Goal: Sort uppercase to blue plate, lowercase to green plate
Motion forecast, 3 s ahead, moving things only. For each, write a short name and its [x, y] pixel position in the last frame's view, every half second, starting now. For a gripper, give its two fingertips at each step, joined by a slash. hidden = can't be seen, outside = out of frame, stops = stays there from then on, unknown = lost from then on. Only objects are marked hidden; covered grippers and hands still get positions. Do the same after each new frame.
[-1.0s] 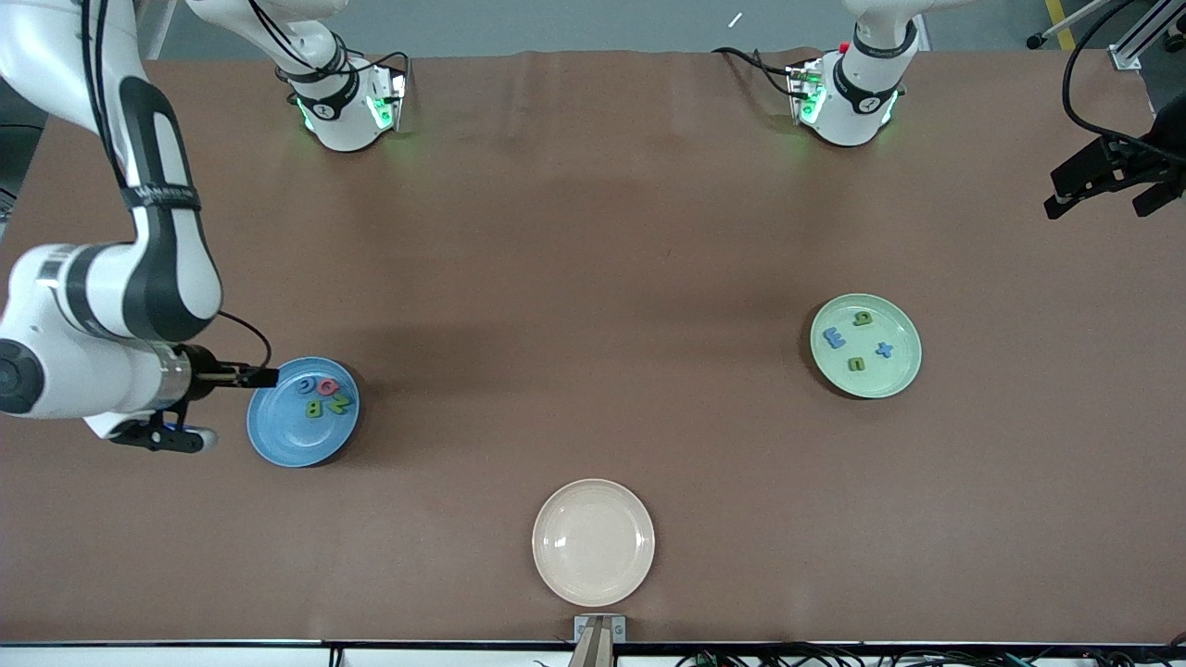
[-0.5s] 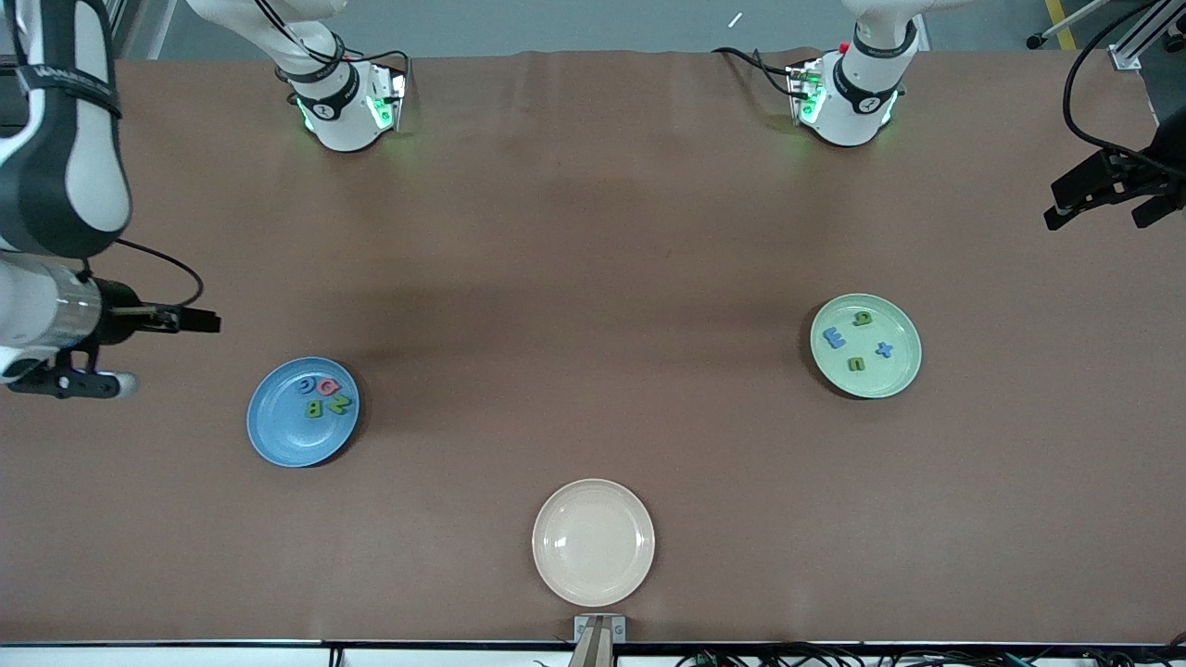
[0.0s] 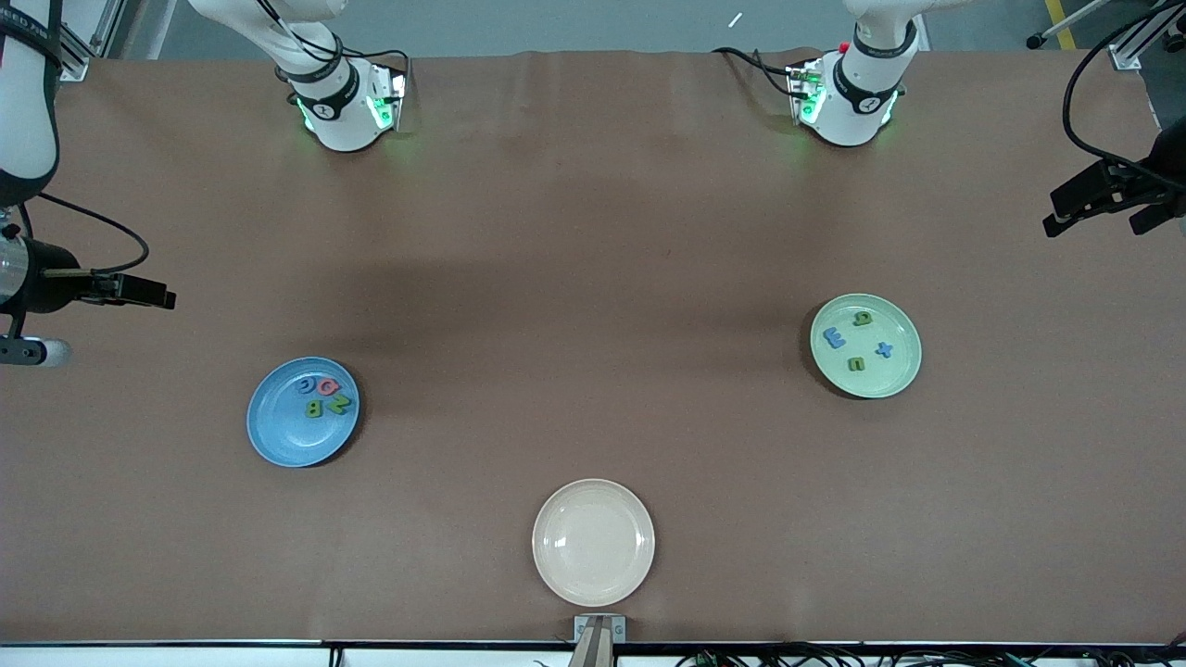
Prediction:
robot's right gripper: [111, 299]/[173, 302] [85, 299]/[153, 303] [60, 301]/[129, 306] [34, 303]/[106, 310] [29, 277]/[102, 284] [35, 257]/[107, 263] [41, 244]/[114, 248]

